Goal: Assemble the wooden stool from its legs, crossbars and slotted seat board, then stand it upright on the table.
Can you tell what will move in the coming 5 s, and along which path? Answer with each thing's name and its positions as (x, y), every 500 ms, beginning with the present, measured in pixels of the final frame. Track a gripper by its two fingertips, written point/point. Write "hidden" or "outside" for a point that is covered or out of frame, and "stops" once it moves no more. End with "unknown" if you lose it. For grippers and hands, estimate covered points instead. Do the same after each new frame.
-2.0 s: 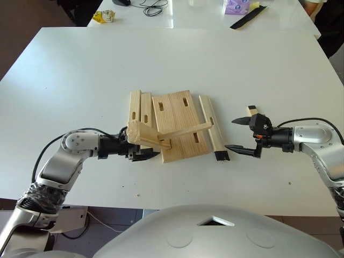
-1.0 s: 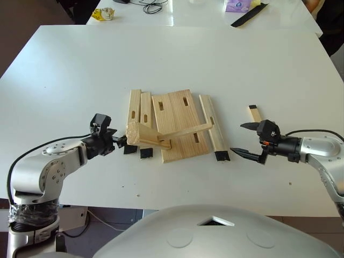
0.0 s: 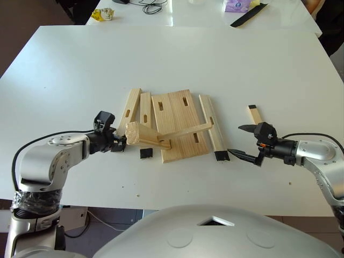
wooden leg with black tip: (127, 119) (126, 119) (123, 110) (115, 38) (165, 24) (201, 22) (213, 28) (217, 34) (219, 36) (230, 43) (250, 67)
left gripper: (117, 130)/(130, 139) (128, 130)/(130, 137) (122, 122)/(126, 125) (103, 56)/(120, 60) (151, 35)/(165, 49) (180, 36)/(192, 55) (187, 47)/(198, 67) (189, 54)/(200, 74) (190, 58)/(199, 78) (176, 66)/(185, 86) (139, 88)/(150, 109)
right gripper: (238, 127)/(227, 149) (238, 125)/(228, 148) (242, 118)/(231, 139) (260, 81)/(241, 99) (249, 23)/(239, 49) (230, 3)/(228, 36) (218, 0)/(218, 24) (209, 5)/(215, 26) (207, 14)/(212, 35) (214, 33)/(215, 54) (233, 60)/(232, 79)

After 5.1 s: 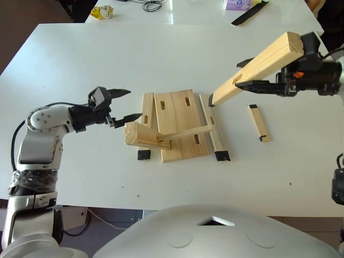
wooden stool leg: (148, 138) (148, 138) (148, 138) (148, 138) (148, 138) (147, 134) (146, 130) stops
wooden leg with black tip: (254, 71) (242, 101) (235, 115) (231, 121) (232, 123) (233, 124) (233, 127) (232, 125) (232, 118) (231, 121) (228, 122)
left gripper: (131, 92)/(142, 113) (138, 122)/(143, 150) (144, 127)/(151, 156) (147, 123)/(151, 151) (144, 133)/(152, 160) (149, 130)/(159, 155) (155, 121)/(163, 144) (153, 119)/(161, 143) (154, 119)/(161, 143) (156, 120)/(163, 144) (158, 122)/(164, 146)
right gripper: (236, 66)/(235, 84) (226, 96)/(224, 114) (219, 107)/(218, 126) (216, 113)/(215, 130) (218, 115)/(216, 133) (218, 117)/(218, 135) (217, 120)/(217, 138) (216, 118)/(215, 137) (216, 111)/(216, 129) (216, 115)/(216, 133) (212, 116)/(213, 134)

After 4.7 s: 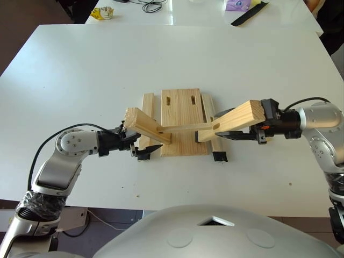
slotted wooden seat board: (183, 121) (181, 122) (179, 120) (177, 118) (175, 116) (183, 117) (188, 112) stops
wooden stool leg: (148, 127) (147, 128) (147, 126) (144, 122) (142, 116) (146, 112) (151, 104) (154, 102) stops
wooden crossbar: (185, 128) (184, 128) (184, 126) (180, 122) (176, 118) (180, 119) (184, 114) (187, 110) stops
wooden leg with black tip: (230, 122) (227, 121) (220, 117) (214, 113) (209, 109) (212, 117) (217, 112) (219, 107) (219, 106) stops
left gripper: (156, 120)/(163, 145) (159, 123)/(165, 146) (160, 124)/(166, 147) (157, 122)/(164, 146) (154, 121)/(163, 145) (152, 115)/(163, 139) (142, 102)/(156, 124) (115, 58)/(136, 75) (118, 10)/(149, 23) (134, 23)/(160, 36) (130, 20)/(157, 29)
right gripper: (214, 116)/(214, 134) (210, 116)/(212, 134) (204, 113)/(206, 130) (199, 109)/(201, 125) (194, 105)/(196, 121) (197, 114)/(197, 133) (212, 101)/(208, 123) (261, 52)/(243, 70) (260, 8)/(233, 12) (230, 28)/(208, 40) (255, 20)/(232, 25)

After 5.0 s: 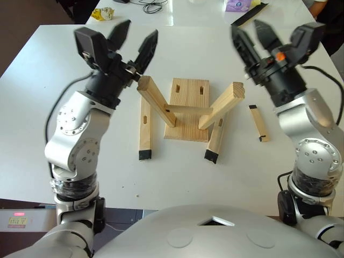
slotted wooden seat board: (188, 110) (188, 110) (199, 116) stops
wooden stool leg: (156, 102) (156, 102) (164, 101) (168, 102) stops
wooden crossbar: (189, 110) (189, 110) (195, 115) (199, 116) stops
wooden leg with black tip: (221, 106) (221, 106) (228, 118) (232, 119) stops
wooden leg with black tip: (145, 126) (145, 126) (145, 126) (145, 126) (145, 126) (143, 124) (141, 122) (134, 121) (120, 124) stops
wooden leg with black tip: (218, 130) (218, 130) (250, 153) (257, 158) (257, 159) (261, 151) (265, 141) (268, 133) (269, 132) stops
short crossbar with black tape: (259, 123) (259, 123) hidden (259, 123) (259, 123) (262, 122) (267, 120) (270, 119) (272, 118) (272, 118) hidden
left gripper: (130, 20)/(157, 29) (98, 70)/(125, 83) (138, 69)/(158, 88) (127, 70)/(149, 84) (129, 85)/(149, 97) (135, 93)/(152, 105) (141, 98)/(155, 112) (140, 103)/(152, 117) (128, 107)/(140, 121) (138, 107)/(150, 122) (161, 122)/(169, 139)
right gripper: (255, 20)/(232, 25) (286, 77)/(260, 82) (243, 69)/(220, 77) (267, 71)/(247, 82) (256, 112)/(246, 126) (254, 117)/(244, 132) (256, 112)/(246, 126) (258, 108)/(247, 120) (260, 107)/(248, 120) (253, 96)/(242, 112) (242, 80)/(228, 93)

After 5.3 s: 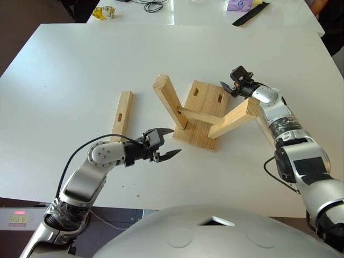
slotted wooden seat board: (201, 116) (202, 115) (202, 114) (202, 113) (202, 112) (202, 111) (203, 110) (203, 110) (203, 110) (198, 110) (196, 110)
wooden stool leg: (170, 102) (170, 100) (169, 98) (168, 95) (167, 92) (166, 89) (165, 88) (165, 88) (165, 88) (160, 85) (156, 84)
wooden crossbar: (202, 116) (201, 115) (199, 113) (198, 111) (196, 110) (194, 107) (192, 106) (192, 106) (192, 106) (185, 105) (181, 104)
wooden leg with black tip: (234, 118) (233, 119) (231, 117) (228, 116) (225, 114) (222, 112) (220, 111) (220, 111) (220, 111) (211, 112) (205, 113)
left gripper: (174, 131)/(181, 149) (180, 130)/(187, 148) (178, 126)/(185, 144) (173, 122)/(180, 139) (169, 117)/(176, 134) (161, 112)/(169, 128) (157, 108)/(166, 124) (159, 108)/(168, 124) (168, 132)/(174, 149) (163, 122)/(169, 140) (159, 116)/(166, 133)
right gripper: (234, 70)/(220, 82) (236, 68)/(223, 81) (237, 68)/(225, 82) (237, 67)/(227, 82) (238, 67)/(229, 83) (230, 70)/(224, 86) (231, 68)/(225, 86) (247, 59)/(239, 76) (243, 69)/(236, 85) (235, 73)/(230, 89) (228, 80)/(224, 96)

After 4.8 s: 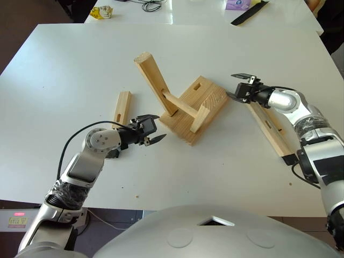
slotted wooden seat board: (196, 110) (196, 110) (196, 110) (195, 110) (194, 110) (193, 110) (192, 110) (192, 111) (194, 112) (198, 113) (203, 116)
wooden stool leg: (156, 84) (156, 84) (156, 84) (156, 84) (154, 85) (153, 86) (152, 87) (152, 87) (155, 89) (159, 86) (164, 81)
wooden leg with black tip: (205, 113) (205, 113) (205, 113) (204, 113) (203, 114) (203, 114) (203, 114) (204, 114) (209, 115) (204, 117) (194, 119)
left gripper: (160, 117)/(167, 134) (157, 114)/(165, 131) (160, 114)/(167, 131) (161, 117)/(167, 134) (158, 119)/(163, 136) (158, 119)/(163, 136) (158, 119)/(163, 136) (158, 118)/(164, 136) (160, 119)/(167, 137) (161, 116)/(169, 132) (159, 112)/(169, 127)
right gripper: (231, 75)/(226, 92) (224, 86)/(222, 103) (240, 61)/(233, 79) (239, 73)/(233, 88) (234, 77)/(229, 93) (229, 78)/(225, 88) (224, 78)/(221, 84) (219, 78)/(217, 82) (220, 80)/(211, 89) (222, 80)/(218, 94) (226, 85)/(226, 103)

